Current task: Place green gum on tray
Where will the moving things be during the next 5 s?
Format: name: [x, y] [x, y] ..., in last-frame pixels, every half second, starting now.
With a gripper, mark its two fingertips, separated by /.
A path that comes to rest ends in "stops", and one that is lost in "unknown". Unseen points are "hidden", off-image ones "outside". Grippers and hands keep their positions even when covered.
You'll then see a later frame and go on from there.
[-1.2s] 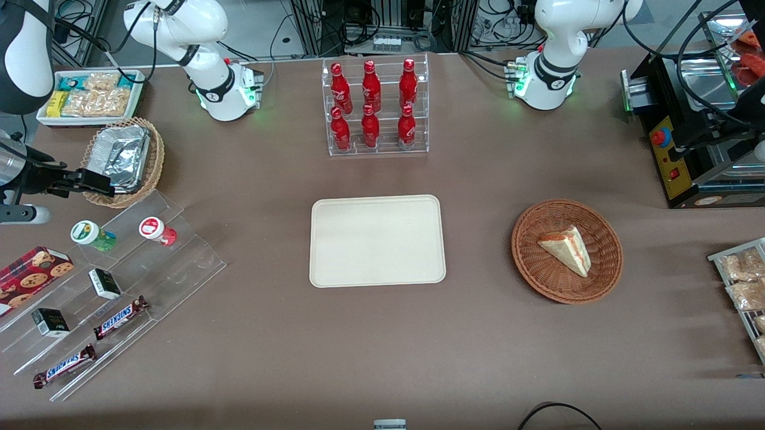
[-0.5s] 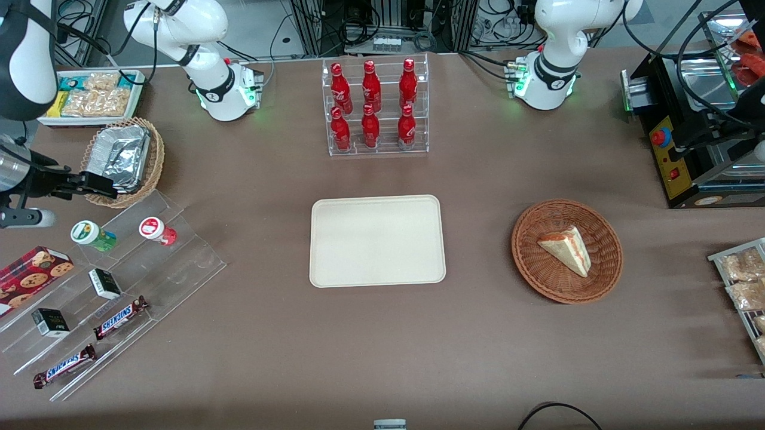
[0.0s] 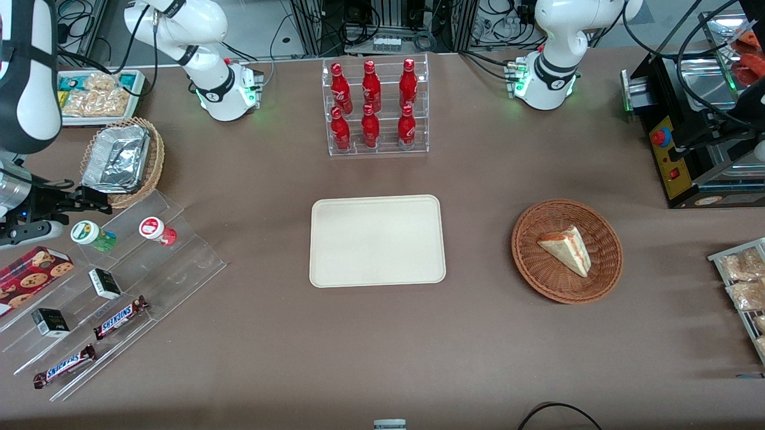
green gum bottle with white lid: [92, 235] [92, 235] [92, 235] [92, 235] [92, 235] [91, 237] [103, 241] [154, 245] [218, 246] [261, 245] hidden
gripper: [70, 220]/[109, 211] [59, 240]/[92, 215] [58, 246]/[88, 218] [64, 246]/[94, 220] [73, 247]/[99, 223] [79, 244]/[97, 228] [81, 247]/[101, 230] [135, 251]/[155, 236] [200, 251]/[222, 239] [270, 244]/[291, 237] [322, 243]/[343, 239]

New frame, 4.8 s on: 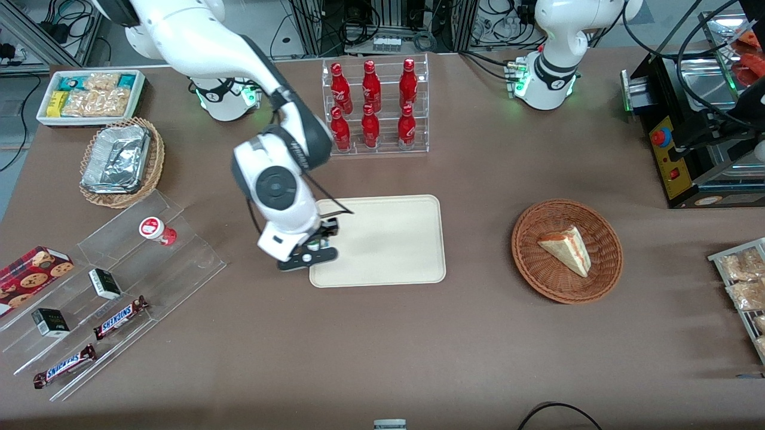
gripper: [304, 243]/[325, 238] [340, 243]/[361, 241] [363, 233]/[383, 233] [362, 234]/[382, 233] [357, 234]/[387, 233] [358, 236]/[389, 234] [352, 230]/[385, 226] [318, 216]/[353, 208] [283, 204]/[320, 191] [229, 213]/[270, 204] [161, 221]/[201, 218]

